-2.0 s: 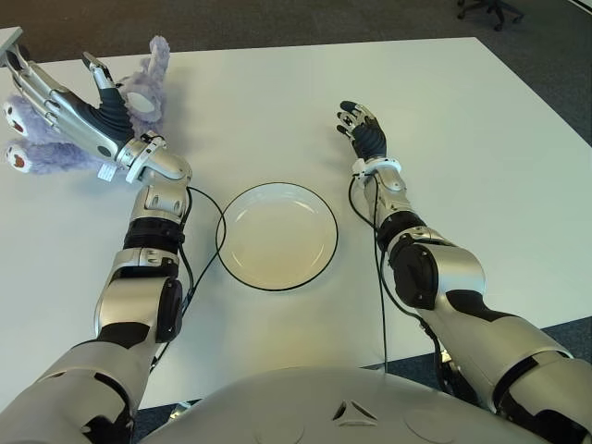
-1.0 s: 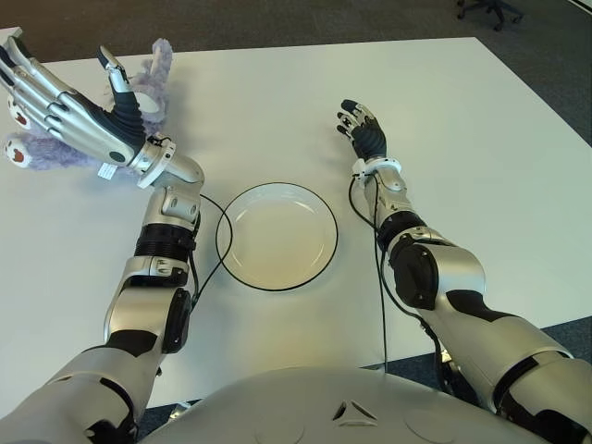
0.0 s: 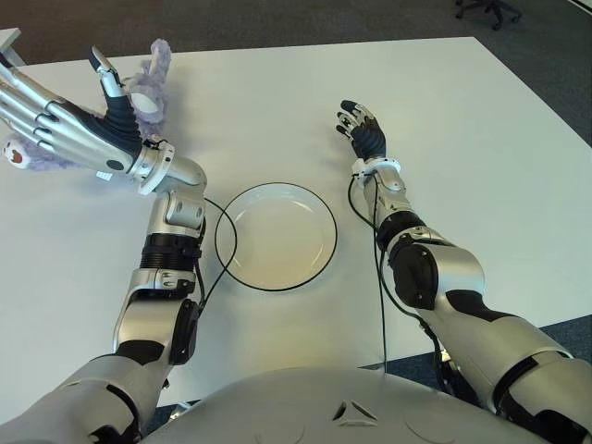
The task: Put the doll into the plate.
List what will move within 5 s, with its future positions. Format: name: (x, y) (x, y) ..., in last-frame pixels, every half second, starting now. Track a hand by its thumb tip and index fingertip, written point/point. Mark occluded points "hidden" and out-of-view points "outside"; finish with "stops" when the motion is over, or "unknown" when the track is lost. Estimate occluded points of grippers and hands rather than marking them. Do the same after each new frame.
left robot hand: (92, 49)/(0, 49) (53, 54)/(0, 85) (17, 59)/(0, 109) (0, 61)/(0, 108) (5, 56)/(0, 96) (18, 49)/(0, 86) (42, 41)/(0, 74) (46, 37)/(0, 69) (46, 36)/(0, 67) (45, 43)/(0, 69) (44, 46)/(0, 71)

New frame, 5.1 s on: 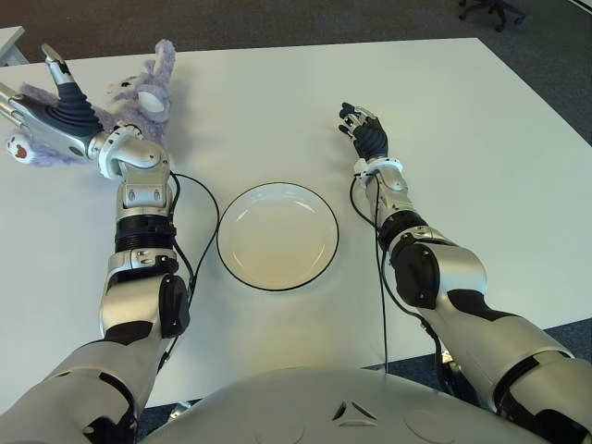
left robot hand: (44, 45)/(0, 71) (45, 52)/(0, 75) (44, 56)/(0, 78) (43, 61)/(0, 80) (35, 61)/(0, 81) (28, 62)/(0, 82) (20, 62)/(0, 82) (20, 63)/(0, 84) (21, 65)/(1, 85) (24, 70)/(10, 84) (35, 81)/(28, 83)

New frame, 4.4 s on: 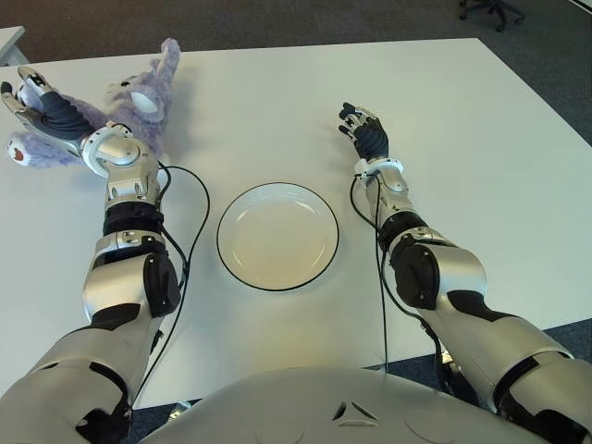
left robot hand: (21, 68)/(6, 84) (33, 79)/(24, 83) (44, 90)/(42, 81) (49, 92)/(40, 82) (54, 95)/(39, 82) (58, 95)/(39, 81) (62, 93)/(42, 79) (65, 91)/(44, 76) (67, 91)/(42, 75) (71, 96)/(45, 79) (76, 98)/(52, 80)

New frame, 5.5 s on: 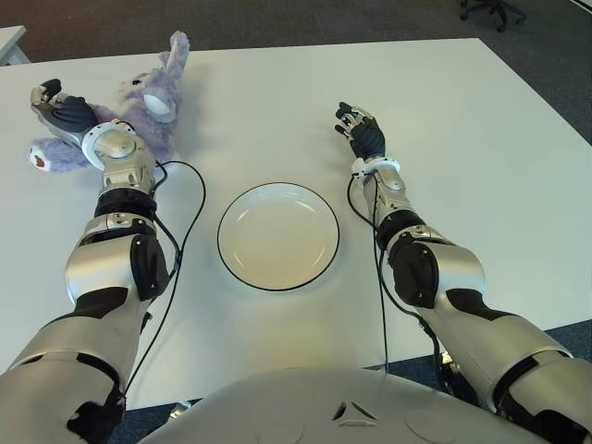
purple plush bunny doll: (116, 116) (116, 115) (118, 114) (120, 112) (122, 111) (127, 108) (131, 105) (134, 99) (136, 94) (137, 89) (139, 82)
left robot hand: (79, 100)/(57, 82) (79, 100)/(59, 84) (80, 97)/(62, 83) (83, 93)/(67, 80) (87, 91)/(73, 78) (94, 87)/(84, 74) (104, 76)/(96, 65) (109, 62)/(102, 54) (112, 48)/(104, 41) (115, 36)/(107, 29) (124, 23)/(116, 14)

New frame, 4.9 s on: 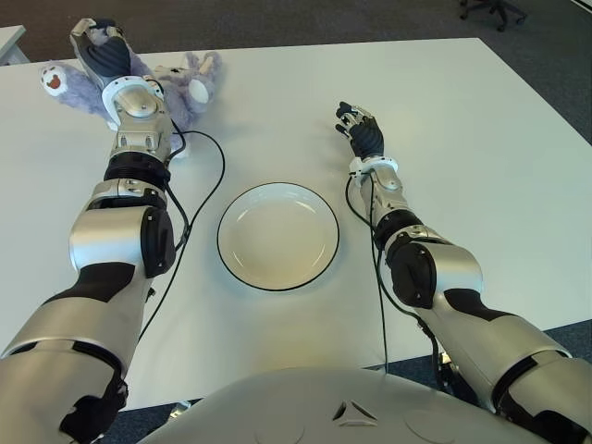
purple plush bunny doll: (138, 86) (144, 75) (150, 69) (156, 62) (162, 59) (169, 59) (180, 72) (190, 96) stops
left robot hand: (119, 31)/(111, 22) (131, 13)/(124, 6) (140, 6)/(132, 3) (149, 0)/(140, 0) (156, 0)/(147, 0) (165, 0)/(154, 0) (178, 0)/(161, 0) (193, 0)/(165, 0) (203, 0)/(169, 0) (211, 0)/(172, 0) (215, 0)/(175, 0)

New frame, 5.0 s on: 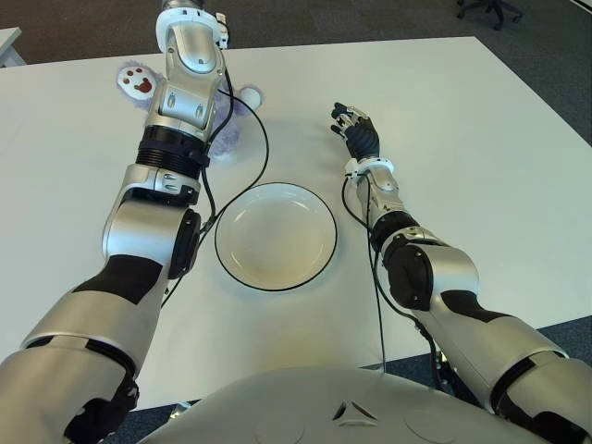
left robot hand: (216, 0)/(175, 0) (224, 0)/(180, 0) (234, 0)/(189, 0) (247, 0)/(201, 0) (239, 0)/(194, 0) (216, 0)/(174, 0) (190, 0)/(137, 0) (172, 2)/(113, 0) (167, 3)/(114, 0) (171, 5)/(123, 0) (180, 9)/(135, 1)

